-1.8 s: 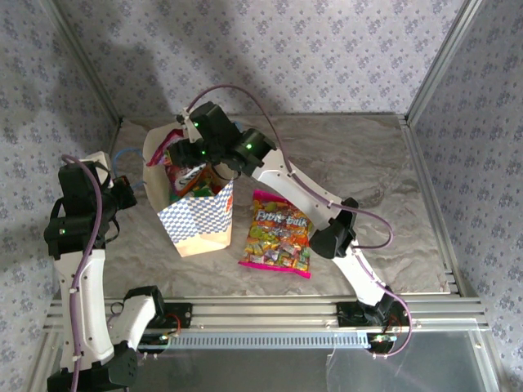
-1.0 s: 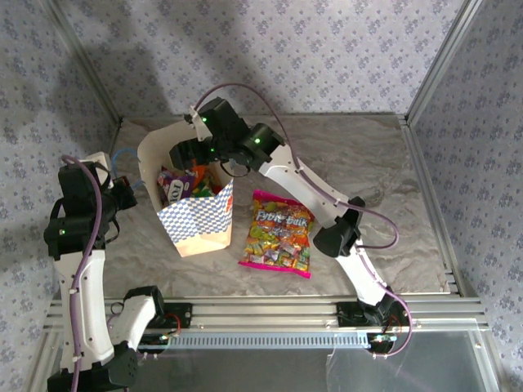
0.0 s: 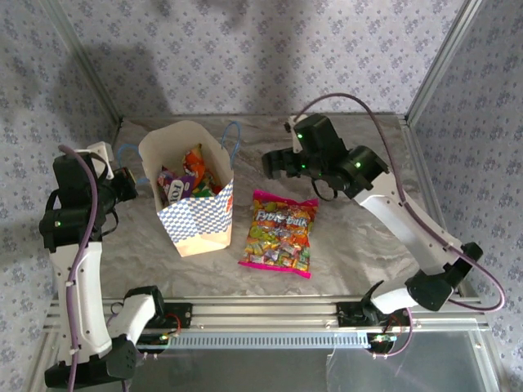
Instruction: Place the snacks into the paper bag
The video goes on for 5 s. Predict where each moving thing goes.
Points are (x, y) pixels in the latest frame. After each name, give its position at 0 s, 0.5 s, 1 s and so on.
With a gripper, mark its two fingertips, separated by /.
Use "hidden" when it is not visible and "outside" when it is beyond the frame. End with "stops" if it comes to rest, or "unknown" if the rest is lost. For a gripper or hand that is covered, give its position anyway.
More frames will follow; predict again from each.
orange and pink fruit candy bag: (279, 234) (279, 234) (279, 234) (279, 234) (279, 234) (278, 234) (277, 235) (276, 235) (278, 231) (281, 228) (286, 224)
robot's left gripper: (127, 177)/(128, 177) (133, 169)/(134, 168) (136, 167)/(137, 167) (139, 167)/(140, 167) stops
robot's right gripper: (268, 161)/(301, 154) (304, 186)/(333, 190) (305, 204)/(333, 212) (294, 217)/(321, 226) (286, 228)/(312, 237) (281, 233)/(307, 240) (278, 236)/(304, 243) (279, 235)/(302, 242) (280, 231)/(292, 235) (283, 226)/(287, 227) (289, 221)/(292, 222)

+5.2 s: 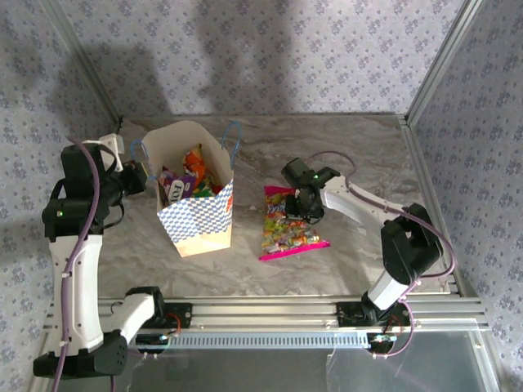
orange and pink fruit candy bag: (293, 221) (307, 211) (310, 194) (317, 169) (319, 142) (302, 117) (276, 110) (226, 115) (191, 117) (178, 131) (173, 142)
robot's left gripper: (139, 170)/(141, 170) (137, 171)/(140, 170) (134, 173)/(137, 172) (133, 176)/(136, 175) (130, 179)/(135, 177) (108, 177)/(126, 173) (101, 170)/(119, 164) (108, 164)/(116, 161) (113, 163)/(115, 162) stops
robot's right gripper: (295, 218)/(297, 218) (305, 208)/(306, 208) (305, 191)/(305, 191) (314, 170)/(315, 170) (322, 145)/(322, 145) (307, 117)/(307, 117) (284, 114)/(284, 114) (232, 115)/(233, 115) (198, 117)/(198, 116) (185, 129)/(185, 129) (180, 136)/(180, 136)

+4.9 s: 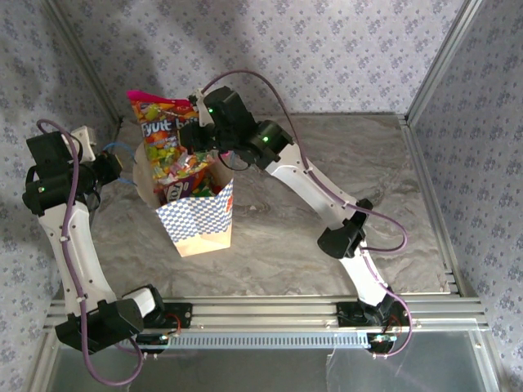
orange and pink fruit candy bag: (174, 140) (170, 149) (174, 160) (182, 162) (183, 166) (182, 169) (182, 173) (179, 187) (177, 196) stops
robot's left gripper: (114, 164)/(116, 163) (114, 164)/(116, 163) (114, 164)/(116, 163) (115, 164)/(118, 163) (116, 164)/(118, 163) (116, 164)/(118, 163) (116, 164)/(118, 163) (117, 163)/(120, 162) (119, 163)/(122, 161) (123, 162)/(125, 161) (126, 164)/(128, 163)
robot's right gripper: (181, 136)/(181, 136) (174, 143)/(174, 143) (177, 152)/(177, 152) (185, 160)/(185, 160) (185, 159)/(185, 159) (185, 165)/(185, 165) (185, 171)/(186, 171) (174, 174)/(186, 175) (182, 157)/(197, 155) (213, 144)/(230, 141) (189, 156)/(200, 153)

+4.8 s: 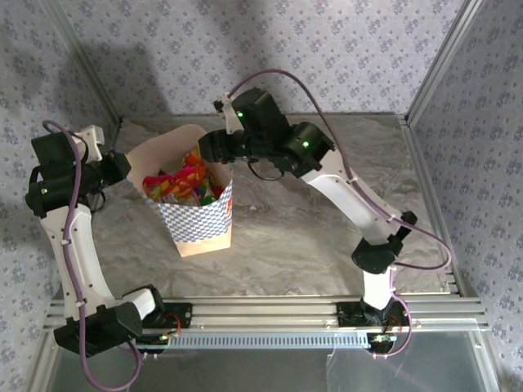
blue checkered paper bag: (187, 189) (192, 189) (196, 189) (196, 189) (207, 187) (226, 179) (262, 160) (262, 167) (259, 170) stops
orange and pink fruit candy bag: (178, 195) (184, 193) (187, 192) (186, 192) (200, 187) (223, 178) (258, 165) (255, 172) (252, 176) (252, 178) (250, 180)
purple candy packet: (176, 189) (178, 189) (180, 189) (180, 189) hidden hidden (255, 157) (248, 166) (245, 169) stops
robot's left gripper: (125, 163)/(127, 162) (132, 160)/(133, 160) (145, 156)/(146, 155) (145, 157)/(146, 157) (149, 155)/(150, 155) (199, 130)/(200, 130) (233, 114)/(233, 114) (220, 136)/(221, 137) (212, 123)/(214, 124) (222, 126)/(223, 126) (210, 154)/(217, 157)
robot's right gripper: (201, 147)/(213, 145) (187, 163)/(198, 160) (212, 150)/(231, 145) (237, 137)/(260, 135) (235, 136)/(235, 136) (253, 129)/(253, 129) (291, 123)/(292, 123) (294, 125)/(295, 126) (292, 130)/(293, 130) (285, 133)/(286, 134) (291, 135)/(302, 139)

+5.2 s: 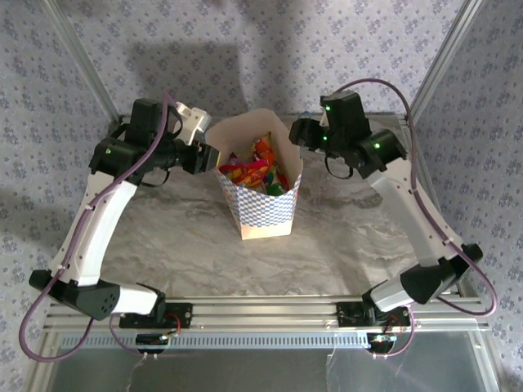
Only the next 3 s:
robot's left gripper: (204, 149)/(217, 155) (154, 147)/(180, 149) (130, 195)/(157, 189) (137, 195)/(166, 189) (147, 188)/(175, 185) stops
robot's right gripper: (295, 132)/(312, 137) (328, 137)/(354, 145) (366, 174)/(395, 187) (371, 193)/(397, 205) (354, 185)/(382, 189) (349, 187)/(377, 189) (348, 187)/(376, 188)

